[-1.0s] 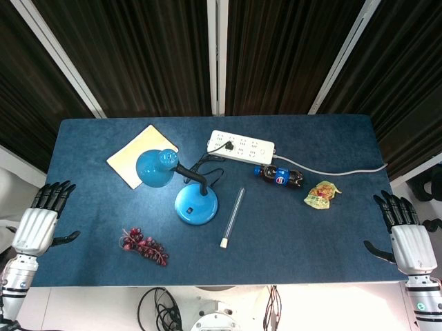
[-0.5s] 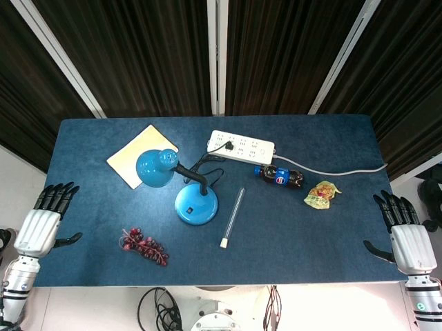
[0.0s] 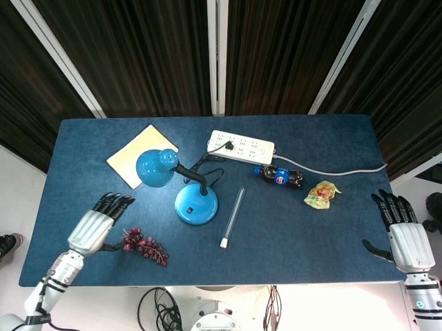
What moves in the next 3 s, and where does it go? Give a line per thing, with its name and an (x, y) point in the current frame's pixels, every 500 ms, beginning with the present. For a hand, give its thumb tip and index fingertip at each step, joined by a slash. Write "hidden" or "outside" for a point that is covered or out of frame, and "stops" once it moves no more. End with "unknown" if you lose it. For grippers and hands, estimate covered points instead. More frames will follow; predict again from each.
left robot hand: (124, 244)/(135, 199) (167, 254)/(184, 214) (178, 248)/(197, 213) (180, 241)/(196, 212) (179, 239)/(196, 209) (148, 230)/(160, 196) (106, 223)/(110, 185)
right robot hand: (363, 240)/(372, 194) (373, 241)/(386, 194) (380, 241)/(395, 194) stops

